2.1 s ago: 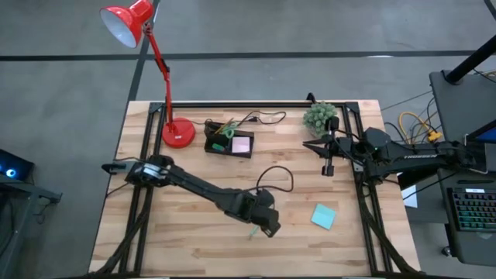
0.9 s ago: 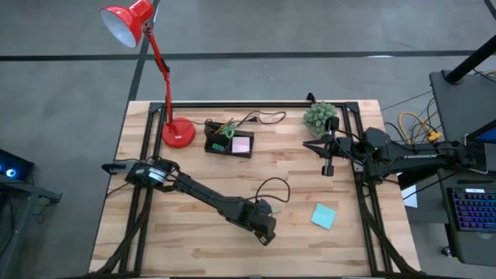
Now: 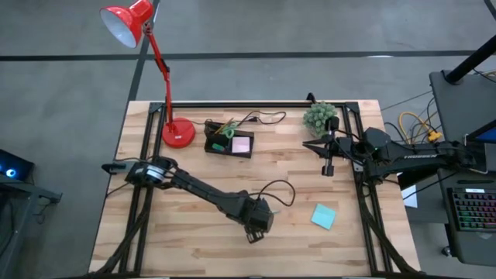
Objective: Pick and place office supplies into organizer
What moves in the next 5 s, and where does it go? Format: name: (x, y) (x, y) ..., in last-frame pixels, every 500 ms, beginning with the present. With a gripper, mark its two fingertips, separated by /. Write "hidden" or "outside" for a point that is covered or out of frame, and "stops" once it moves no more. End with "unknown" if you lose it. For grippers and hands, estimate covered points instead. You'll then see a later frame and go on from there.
light green pen: (261, 215) (261, 215) (261, 213) (262, 212) (263, 210) hidden hidden (224, 126) (221, 122) (218, 117) (218, 119)
robot's left gripper: (255, 216)/(258, 223) (249, 214)/(251, 221) (247, 215)/(248, 216) (249, 215)/(249, 215) (251, 214)/(251, 214) (254, 192)/(255, 192) (243, 152)/(243, 152) (225, 129)/(225, 129) (215, 120)/(215, 121) stops

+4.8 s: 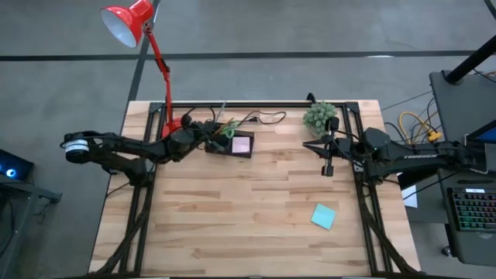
light green pen: (217, 117) (219, 121) (219, 121) (222, 128) stops
robot's left gripper: (214, 120)/(214, 120) (216, 123)/(216, 123) (216, 122)/(216, 123) (215, 121)/(217, 123) (221, 119)/(223, 122) (226, 134)/(228, 142) (226, 137)/(228, 145) (226, 141)/(228, 149) stops
robot's right gripper: (302, 144)/(302, 144) (302, 144)/(302, 144) (302, 144)/(302, 144) (302, 144)/(302, 144) (302, 144)/(302, 144) (305, 152)/(305, 152) (294, 172)/(293, 169) (294, 177)/(296, 169) (318, 190)/(325, 188) (318, 198)/(324, 197) (318, 201)/(325, 201)

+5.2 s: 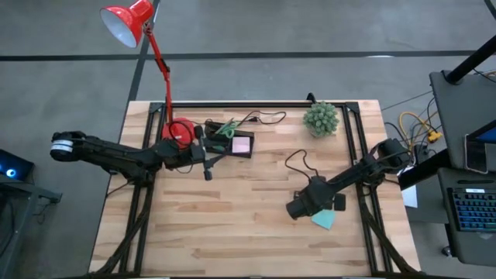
blue sticky note pad: (323, 216) (323, 216) (323, 216) (328, 217) (328, 220) (321, 219) hidden hidden hidden hidden (268, 186)
robot's left gripper: (224, 141)/(226, 149) (223, 138)/(226, 146) (223, 139)/(226, 146) (223, 139)/(226, 146) (223, 139)/(226, 146) (223, 139)/(226, 146) (223, 138)/(226, 146) (222, 137)/(225, 145) (222, 137)/(225, 145) (221, 135)/(224, 142) (215, 134)/(218, 141)
robot's right gripper: (317, 201)/(324, 202) (314, 203)/(320, 204) (316, 207)/(322, 208) (320, 211)/(320, 211) (319, 215)/(319, 215) (312, 213)/(312, 213) (306, 208)/(306, 208) (294, 196)/(294, 196) (287, 189)/(287, 189) (277, 176)/(277, 176) (263, 168)/(263, 168)

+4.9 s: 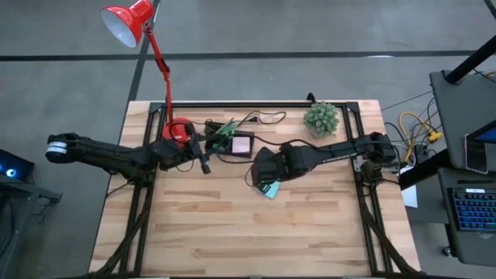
robot's left gripper: (217, 134)/(220, 141) (206, 134)/(209, 141) stops
robot's right gripper: (269, 166)/(269, 166) (258, 188)/(262, 181) (257, 193)/(263, 182) (257, 192)/(262, 182) (260, 194)/(264, 184) (263, 189)/(264, 185) (262, 187)/(263, 187) (255, 181)/(256, 180) (242, 158)/(242, 157) (239, 144)/(239, 144) (238, 142)/(238, 141)

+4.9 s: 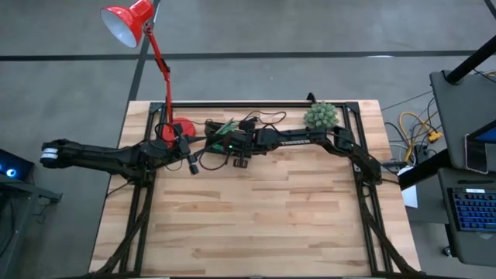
robot's left gripper: (205, 136)/(208, 143) (205, 136)/(208, 143) (203, 134)/(206, 141) (201, 138)/(203, 146) (192, 155)/(191, 164) (190, 154)/(188, 163) (189, 153)/(188, 162) (191, 154)/(190, 163) (192, 154)/(192, 163) (196, 154)/(196, 161) (196, 151)/(196, 151)
robot's right gripper: (237, 143)/(237, 142) (237, 145)/(239, 138) (236, 147)/(238, 138) (241, 158)/(242, 149) (247, 203)/(247, 196) (264, 209)/(263, 207) (286, 155)/(286, 155) (308, 148)/(308, 148) (311, 154)/(311, 154) stops

